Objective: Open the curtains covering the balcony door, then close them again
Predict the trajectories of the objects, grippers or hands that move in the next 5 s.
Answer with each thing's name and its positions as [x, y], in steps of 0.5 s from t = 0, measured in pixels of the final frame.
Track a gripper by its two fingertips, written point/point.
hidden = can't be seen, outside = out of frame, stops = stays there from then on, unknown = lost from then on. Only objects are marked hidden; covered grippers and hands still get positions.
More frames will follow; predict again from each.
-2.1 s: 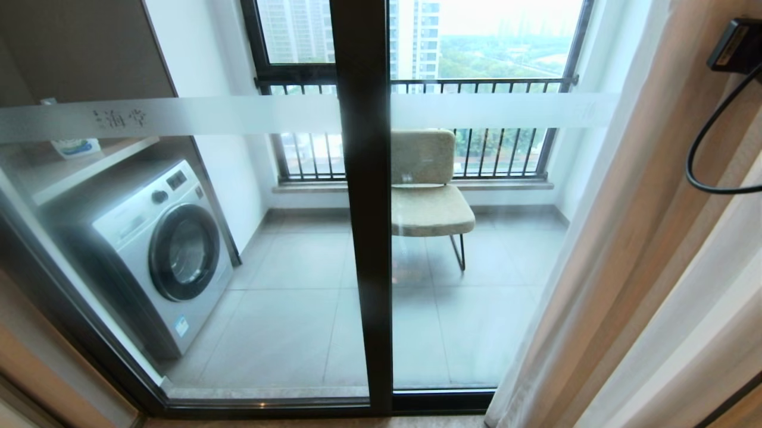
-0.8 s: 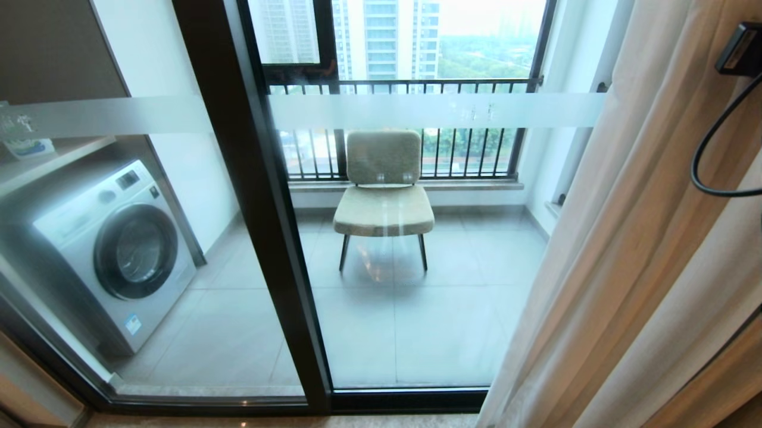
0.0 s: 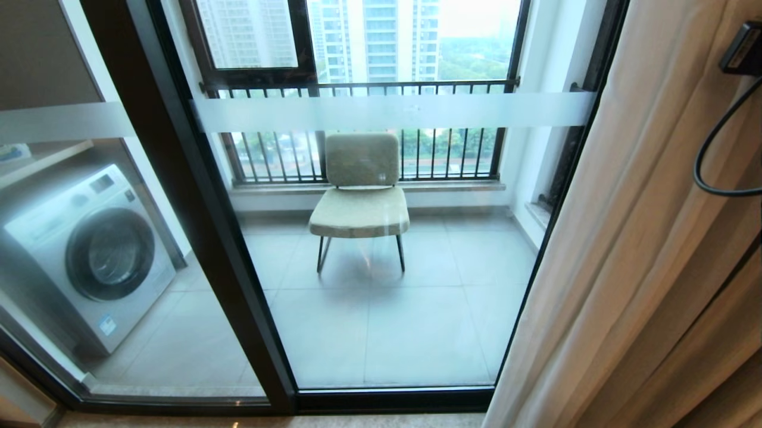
sheer beige curtain: [649, 220] [645, 220] [647, 220] [651, 222] [657, 228] [668, 242] [683, 259] [691, 269] [684, 262] [669, 242] [662, 236]

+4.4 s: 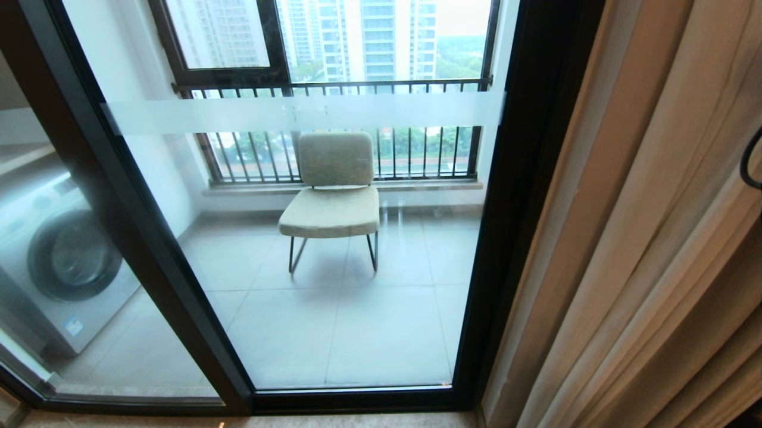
sheer beige curtain: [670, 244] [663, 237] [656, 230] stops
right gripper: outside outside [695, 21]/[712, 17] [689, 24]/[705, 19] [688, 20]/[714, 13] [699, 21]/[746, 4] [723, 59]/[758, 33] [745, 80]/[761, 58] [751, 116]/[761, 100] [752, 151]/[761, 134] outside

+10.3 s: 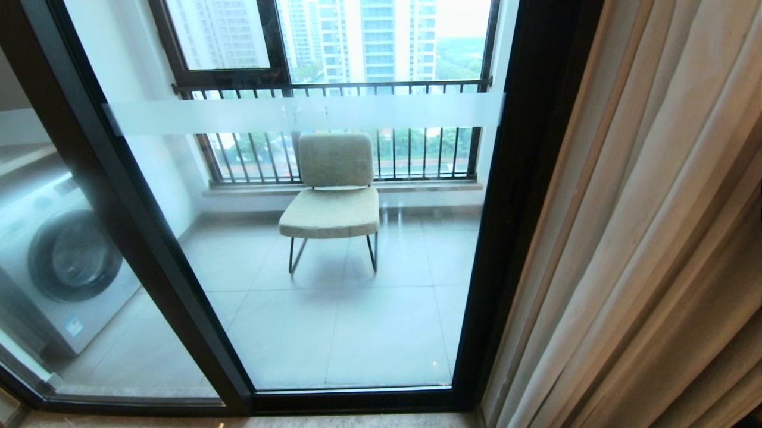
right gripper: outside [712, 94]/[760, 77] [675, 76]/[743, 74] [663, 73]/[731, 70] [666, 70]/[715, 68] [685, 68]/[692, 66] [676, 55]/[683, 52] stops

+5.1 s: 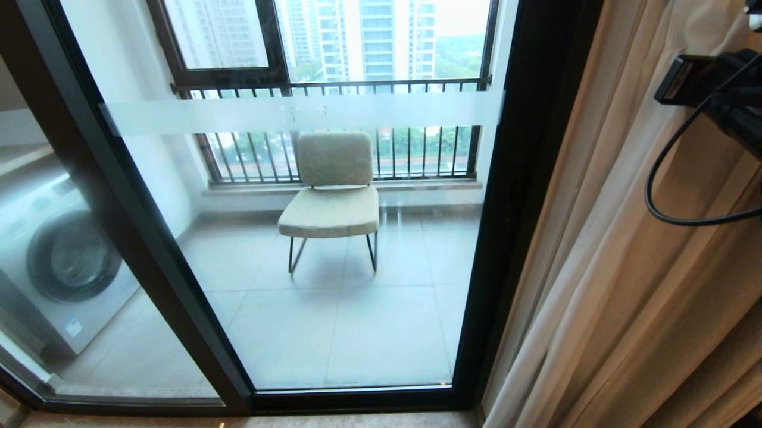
sheer beige curtain: [648, 226] [660, 233] [668, 241] [662, 240] [655, 238] [655, 245] [656, 247] [656, 246] [653, 245] stops
right gripper: [671, 58]/[679, 56] [674, 55]/[681, 52] [676, 51]/[683, 49] [672, 49]/[679, 46] [666, 47]/[673, 45] [658, 47]/[665, 45] [653, 46]/[660, 44] [649, 45]/[657, 43] stops

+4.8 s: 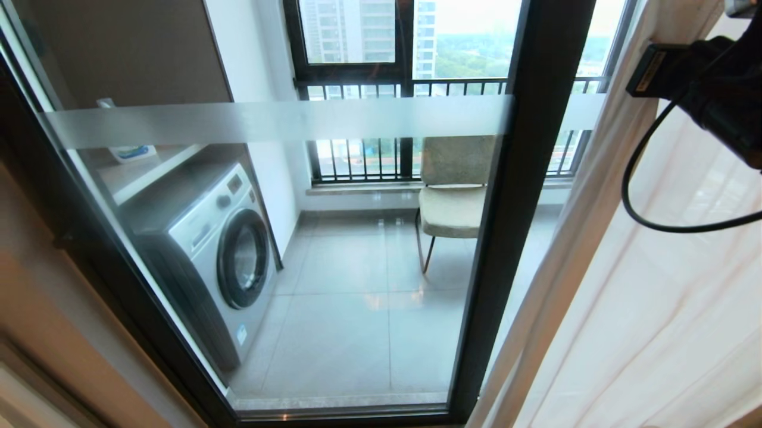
sheer beige curtain: [649, 245] [648, 247] [647, 249] [641, 243] [631, 236] [609, 230] [586, 224] [593, 232] [618, 237] [637, 230] [651, 241]
right gripper: [645, 45]/[652, 43] [648, 44]/[655, 42] [651, 43]/[658, 41] [635, 40]/[642, 38] [602, 40]/[609, 37] [532, 46]/[539, 43] [462, 52]/[469, 49] [497, 36]/[504, 33] [577, 10]/[585, 8] [588, 13]/[615, 9] [632, 53]/[695, 36]

